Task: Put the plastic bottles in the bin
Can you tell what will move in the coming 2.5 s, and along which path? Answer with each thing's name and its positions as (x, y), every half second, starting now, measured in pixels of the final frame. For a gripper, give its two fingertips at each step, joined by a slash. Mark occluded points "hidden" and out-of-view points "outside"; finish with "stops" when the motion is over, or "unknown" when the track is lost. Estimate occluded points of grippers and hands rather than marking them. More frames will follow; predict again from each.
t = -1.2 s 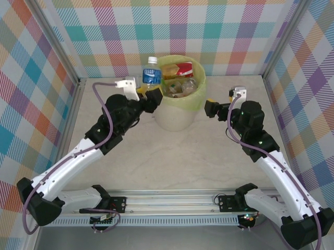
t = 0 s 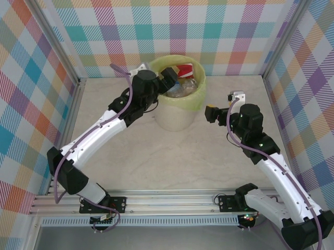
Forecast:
robot's left gripper: (153, 80)/(169, 69) (110, 85)/(129, 75) (77, 134)/(94, 121) (103, 127)/(121, 125) (101, 125)/(119, 123) (101, 125)/(119, 122)
robot's right gripper: (209, 105)/(230, 103) (220, 105)/(242, 107) (237, 125)/(256, 131) (229, 129)/(247, 132) (222, 124)/(240, 124) (221, 115)/(238, 115)

